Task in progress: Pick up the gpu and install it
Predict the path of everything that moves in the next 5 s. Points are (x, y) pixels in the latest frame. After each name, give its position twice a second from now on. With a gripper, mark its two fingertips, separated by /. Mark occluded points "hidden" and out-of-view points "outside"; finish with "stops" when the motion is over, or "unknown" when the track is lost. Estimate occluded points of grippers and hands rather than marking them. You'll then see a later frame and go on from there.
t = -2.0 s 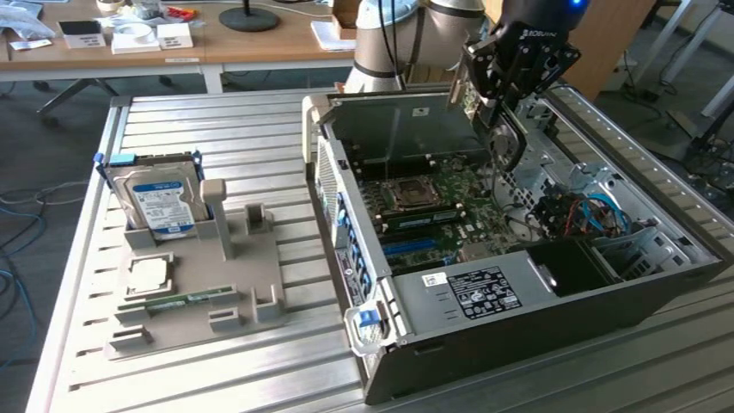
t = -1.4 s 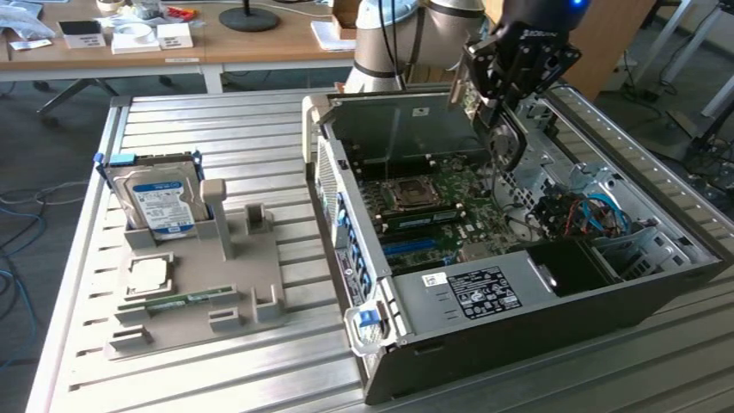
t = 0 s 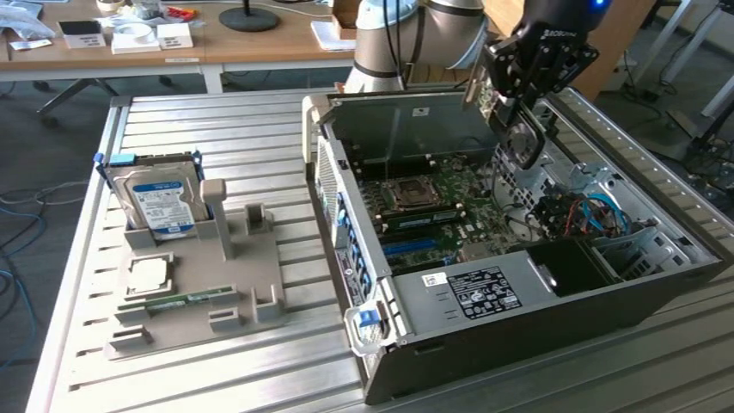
green graphics card with black fan: (509, 115) (517, 114) (521, 113) (523, 112) (526, 111) (527, 111) (528, 111) (530, 111) (530, 111) (535, 109) (540, 109)
gripper: (516, 117)/(504, 118) (522, 116)/(510, 117) (528, 116)/(516, 116) (530, 115)/(519, 116) (534, 115)/(522, 116) (534, 115)/(522, 116) (535, 115)/(523, 116) (537, 115)/(525, 116) (537, 115)/(525, 116) (541, 114)/(530, 115) (546, 114)/(535, 115)

